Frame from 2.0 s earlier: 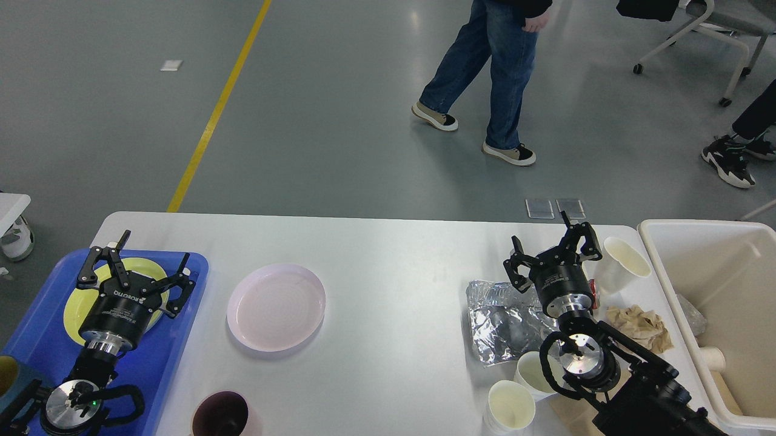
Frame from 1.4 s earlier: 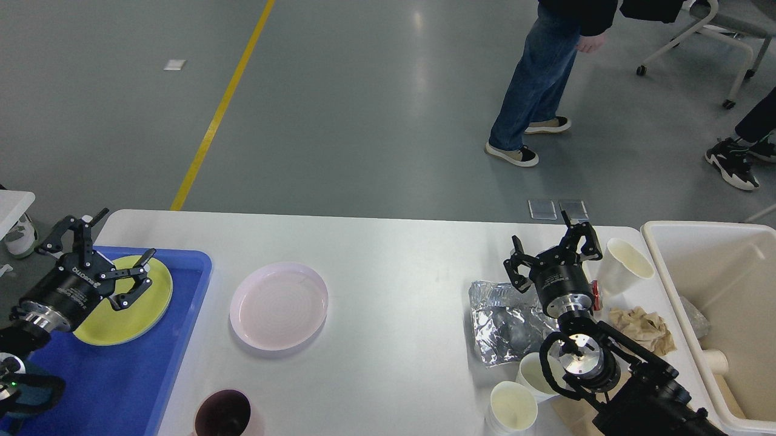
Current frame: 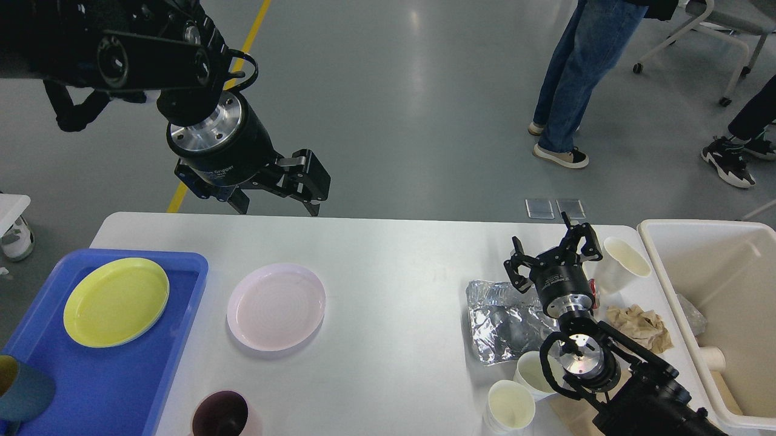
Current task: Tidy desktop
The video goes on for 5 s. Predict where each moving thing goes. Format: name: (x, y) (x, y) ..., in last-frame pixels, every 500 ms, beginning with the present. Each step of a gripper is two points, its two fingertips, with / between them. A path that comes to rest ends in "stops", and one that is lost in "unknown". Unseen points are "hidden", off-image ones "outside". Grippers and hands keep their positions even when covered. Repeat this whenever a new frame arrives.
pink mug: (227, 421) (227, 421) (227, 421) (227, 421) (227, 421) (227, 421) (225, 417) (204, 357) (196, 323) (80, 337) (71, 370)
robot's left gripper: (312, 207)/(247, 205) (288, 213)/(217, 225) (245, 291)/(186, 309) (223, 396)/(172, 391) (222, 413)/(178, 404) (210, 419)/(197, 417) (207, 415)/(207, 415) (185, 364)/(185, 364) (170, 320)/(170, 320) (52, 330)/(52, 330) (38, 385)/(38, 385)

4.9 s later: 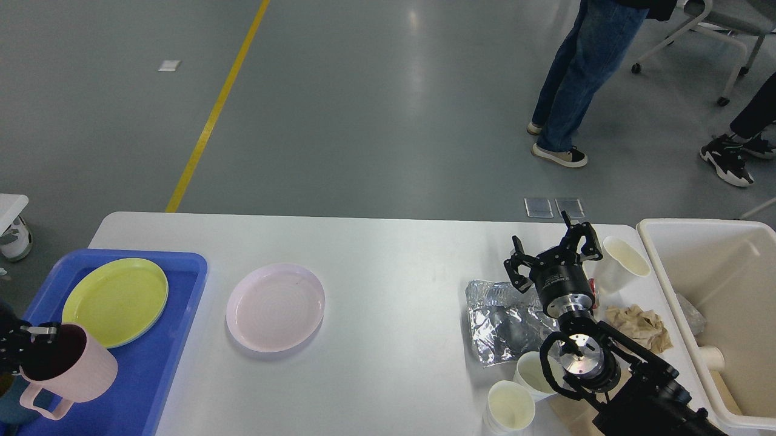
pink mug: (69, 367) (78, 379) (88, 389) (96, 386) stops
robot's left gripper: (41, 372)/(41, 372) (49, 397)/(49, 397) (60, 401)/(60, 401) (95, 372)/(41, 392) (99, 379)/(43, 401) (92, 291)/(24, 307) (223, 213)/(151, 221) (231, 230)/(162, 243) (244, 256)/(199, 286) (264, 301)/(235, 338) (245, 323)/(222, 360)

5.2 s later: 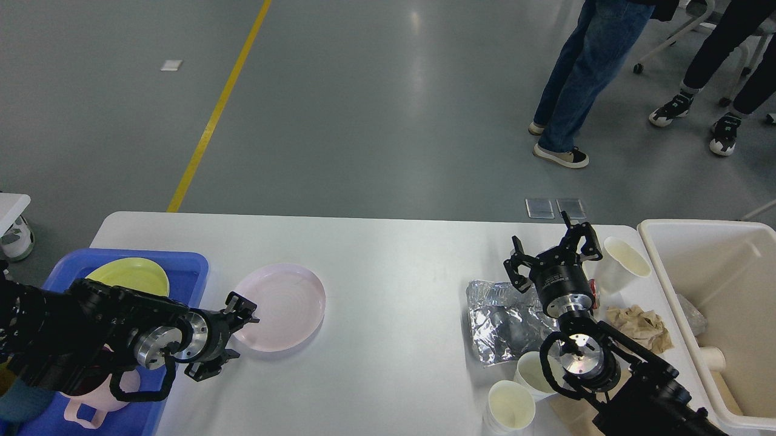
pink plate: (276, 308) (276, 308) (276, 308) (280, 307) (283, 294) (266, 252) (216, 225) (105, 244) (79, 280) (105, 296) (113, 298)
robot's left gripper: (250, 320)/(232, 351) (244, 328)/(235, 343) (247, 338)/(241, 348) (252, 350)/(252, 350) (242, 332)/(242, 332) (216, 296)/(216, 296) (157, 262)/(157, 262) (66, 292)/(66, 292) (16, 326)/(16, 326) (58, 332)/(58, 332) (77, 320)/(60, 339)

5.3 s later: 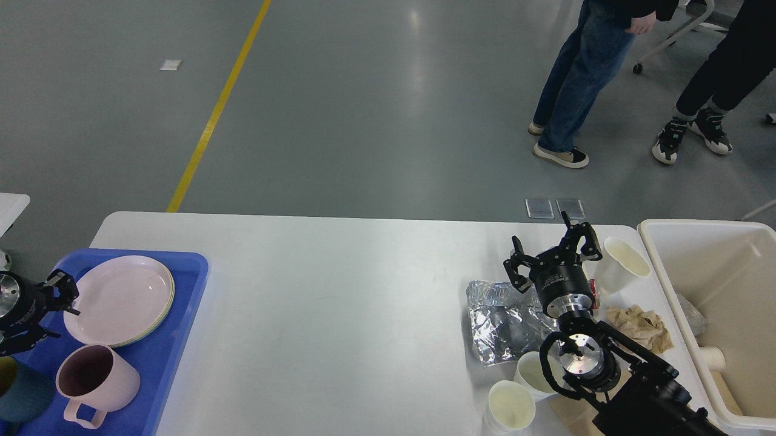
robot's left gripper: (74, 304)/(38, 345) (69, 245)/(33, 288) (126, 125)/(160, 170) (152, 208)/(201, 229) (107, 202)/(163, 226) (89, 246)/(145, 267) (90, 247)/(146, 268) (83, 246)/(142, 263) (84, 213)/(144, 230) (139, 219)/(191, 239) (142, 212)/(194, 233)

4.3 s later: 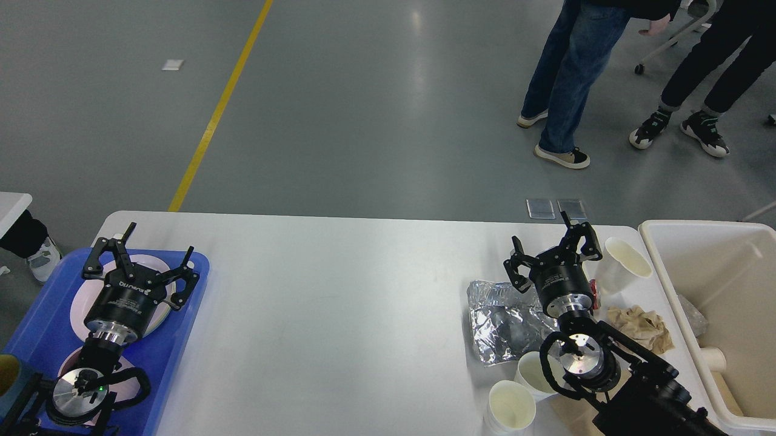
robot's left gripper: (139, 226)/(190, 248) (138, 212)/(190, 233) stops
robot's right gripper: (558, 210)/(514, 233) (559, 209)/(514, 232) (559, 209)/(514, 232) (558, 209)/(514, 232) (558, 209)/(514, 232) (558, 208)/(514, 231) (614, 168)/(562, 187) (610, 186)/(560, 206) (588, 202)/(542, 225) (585, 179)/(536, 203) (575, 132)/(546, 176)

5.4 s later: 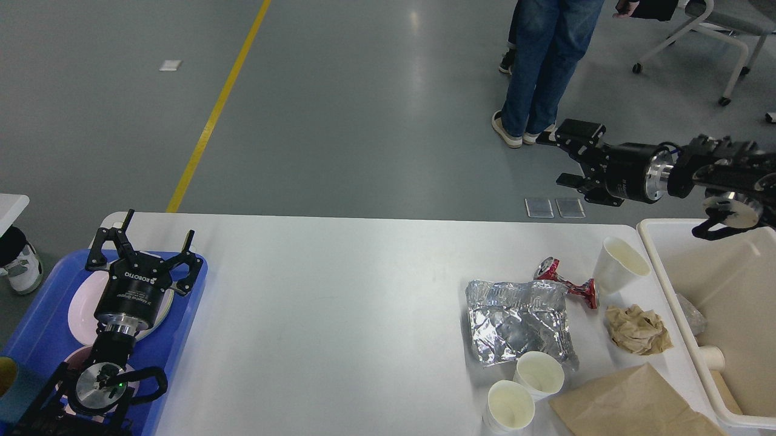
flat brown paper bag: (633, 413) (633, 413) (633, 413) (633, 413) (633, 413) (632, 412) (627, 413) (622, 413) (629, 419) (662, 396) (694, 372)
robot's right gripper: (532, 139)/(553, 176) (487, 200)/(543, 212) (565, 257)/(641, 250) (604, 278)/(673, 277) (669, 362)/(727, 356) outside/(722, 424) outside/(703, 428) (651, 434)/(662, 427) outside (681, 433)/(681, 433) (754, 395)/(754, 395)

